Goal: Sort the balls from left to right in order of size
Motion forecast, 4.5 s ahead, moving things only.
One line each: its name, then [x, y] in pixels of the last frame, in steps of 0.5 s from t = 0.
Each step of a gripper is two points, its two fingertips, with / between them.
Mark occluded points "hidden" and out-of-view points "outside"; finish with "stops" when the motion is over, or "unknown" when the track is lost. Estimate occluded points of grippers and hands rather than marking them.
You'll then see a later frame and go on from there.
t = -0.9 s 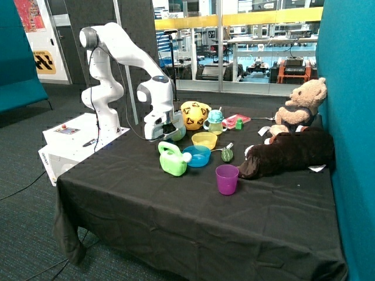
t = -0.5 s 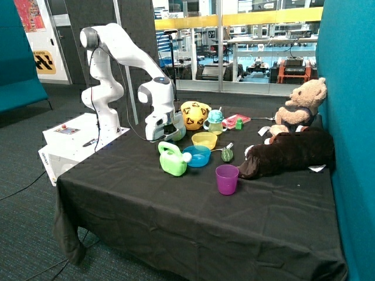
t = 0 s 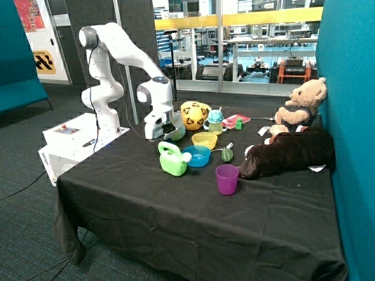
gripper: [164, 143]/[168, 141] [162, 143]/[166, 141] [160, 144]/[166, 140] [159, 144]/[167, 140] [157, 145]/[168, 139] [157, 144]/[170, 138] [160, 139]/[172, 133] [161, 133]/[173, 126] [167, 120]/[177, 114] [172, 112]/[179, 107]

